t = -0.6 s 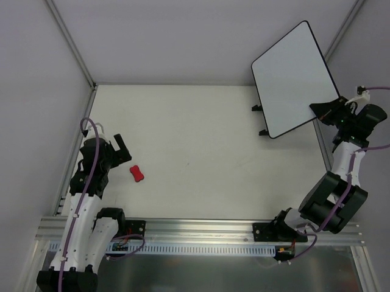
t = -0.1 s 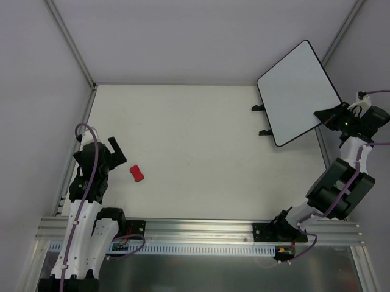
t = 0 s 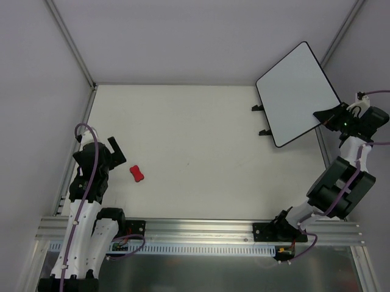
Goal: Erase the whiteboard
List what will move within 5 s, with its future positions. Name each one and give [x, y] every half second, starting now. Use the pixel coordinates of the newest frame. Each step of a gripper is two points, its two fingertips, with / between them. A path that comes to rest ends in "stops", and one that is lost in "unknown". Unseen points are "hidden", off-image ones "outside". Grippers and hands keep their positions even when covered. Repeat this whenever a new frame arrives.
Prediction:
black-framed whiteboard: [296, 96] [293, 98] [291, 100] [291, 100] [292, 100] [293, 103] [293, 105] stops
robot's left gripper: [96, 161]/[118, 151] [93, 161]/[115, 151] [92, 161]/[115, 151] [92, 162]/[114, 151] [90, 162]/[112, 151] [89, 161]/[111, 150] [87, 161]/[110, 150] [87, 161]/[110, 150] [87, 161]/[110, 150] [92, 159]/[115, 150] [99, 158]/[123, 151]
robot's right gripper: [316, 113]/[316, 113] [312, 116]/[312, 116] [306, 119]/[309, 121] [305, 125]/[307, 126] [304, 127]/[306, 128] [304, 129]/[305, 130] [304, 133]/[305, 133] [300, 137]/[304, 140] [298, 137]/[308, 144] [309, 141]/[324, 154] [340, 122]/[364, 140]

